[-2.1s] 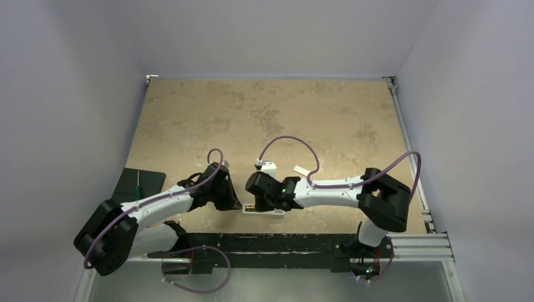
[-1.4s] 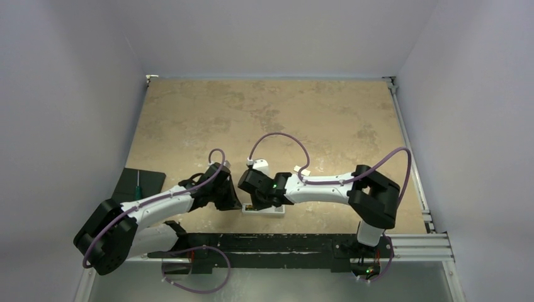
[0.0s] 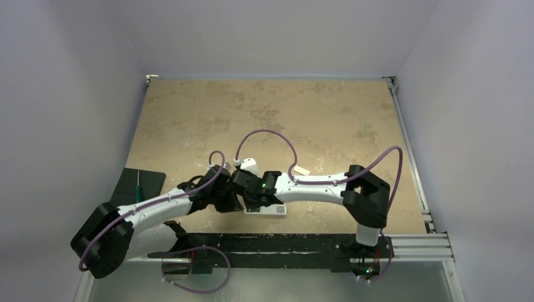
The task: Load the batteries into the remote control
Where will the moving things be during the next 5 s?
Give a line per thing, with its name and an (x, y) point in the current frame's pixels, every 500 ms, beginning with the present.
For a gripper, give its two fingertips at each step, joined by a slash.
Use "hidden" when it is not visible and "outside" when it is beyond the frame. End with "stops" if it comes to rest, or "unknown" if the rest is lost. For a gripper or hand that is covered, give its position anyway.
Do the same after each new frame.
robot's left gripper: (240, 208)/(242, 208) (239, 208)/(242, 208) (238, 209)/(240, 208) (238, 199)/(242, 198) (244, 192)/(253, 191) (253, 191)/(255, 191) (252, 196)/(253, 196) (255, 203)/(256, 204) (251, 211)/(252, 211) (250, 212)/(251, 212) (247, 213)/(248, 213)
robot's right gripper: (251, 203)/(252, 203) (251, 206)/(251, 205) (252, 204)/(252, 204) (263, 206)/(264, 206) (280, 217)/(281, 217) (279, 218)/(279, 218) (276, 217)/(277, 217) (275, 213)/(276, 213) (273, 203)/(273, 203) (271, 197)/(272, 197) (265, 192)/(265, 191)

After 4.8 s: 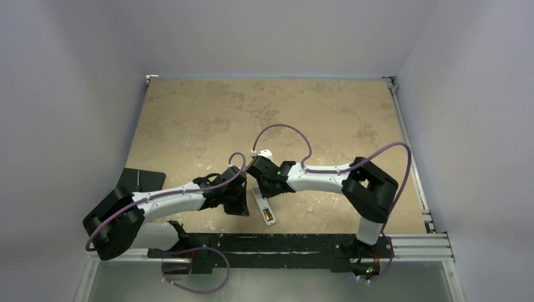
white battery cover: hidden (302, 171) (302, 171) (302, 171) (302, 171) (303, 172) (304, 173) (302, 174) (299, 179) (296, 183) hidden
robot's left gripper: (247, 214)/(248, 213) (245, 211)/(246, 211) (244, 211)/(245, 211) (244, 212)/(245, 212) (244, 212)/(246, 212) (244, 212)/(246, 212) (244, 213)/(245, 213) (244, 213)/(246, 213) (249, 207)/(251, 207) (253, 197)/(257, 196) (259, 193)/(265, 191)
robot's right gripper: (266, 193)/(267, 193) (273, 174)/(275, 174) (280, 166)/(295, 160) (290, 162)/(306, 156) (291, 169)/(307, 163) (293, 173)/(307, 168) (297, 172)/(306, 169) (298, 173)/(304, 172) (299, 177)/(304, 175) (289, 182)/(294, 180) (281, 191)/(285, 188)

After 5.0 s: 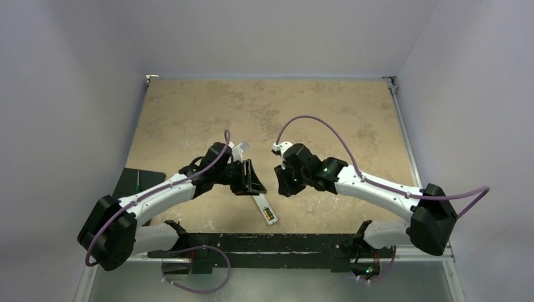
robot's left gripper: (260, 192)/(266, 190) (262, 194)/(268, 191) (264, 197)/(268, 195) (266, 198)/(268, 197) (268, 198)/(268, 198) (269, 197)/(269, 197) (269, 197)/(269, 197) (269, 198)/(269, 197) (268, 199)/(269, 198) (260, 195)/(266, 193) (242, 190)/(250, 189)
robot's right gripper: (280, 192)/(285, 189) (273, 200)/(278, 197) (269, 203)/(273, 199) (268, 202)/(272, 198) (266, 204)/(272, 198) (265, 206)/(272, 198) (269, 207)/(276, 199) (271, 207)/(276, 201) (272, 207)/(276, 202) (275, 210)/(280, 206) (275, 217)/(280, 214)

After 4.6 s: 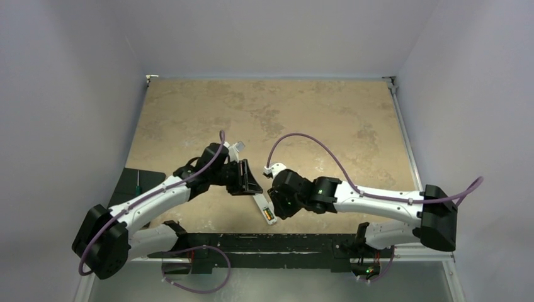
robot's left gripper: (256, 192)/(262, 190) (240, 190)/(248, 190) (233, 188)/(242, 188) stops

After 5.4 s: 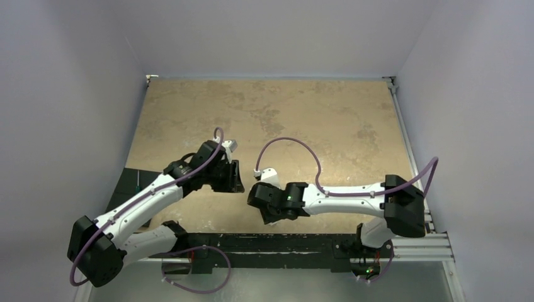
robot's left gripper: (235, 189)/(243, 190) (248, 186)/(256, 186) (267, 179)/(269, 179) (273, 185)/(274, 185) (266, 186)/(267, 186) (260, 187)/(261, 187) (253, 191)/(254, 191) (249, 193)/(250, 193) (245, 194)/(246, 194) (235, 191)/(242, 191) (236, 194)/(244, 195)
robot's right gripper: (266, 216)/(275, 213) (275, 218)/(285, 215) (281, 217)/(288, 215) (284, 217)/(290, 215) (284, 217)/(290, 215) (283, 218)/(290, 215) (281, 218)/(291, 215) (280, 216)/(293, 213) (279, 212)/(292, 209) (277, 208)/(293, 205) (274, 208)/(290, 207)

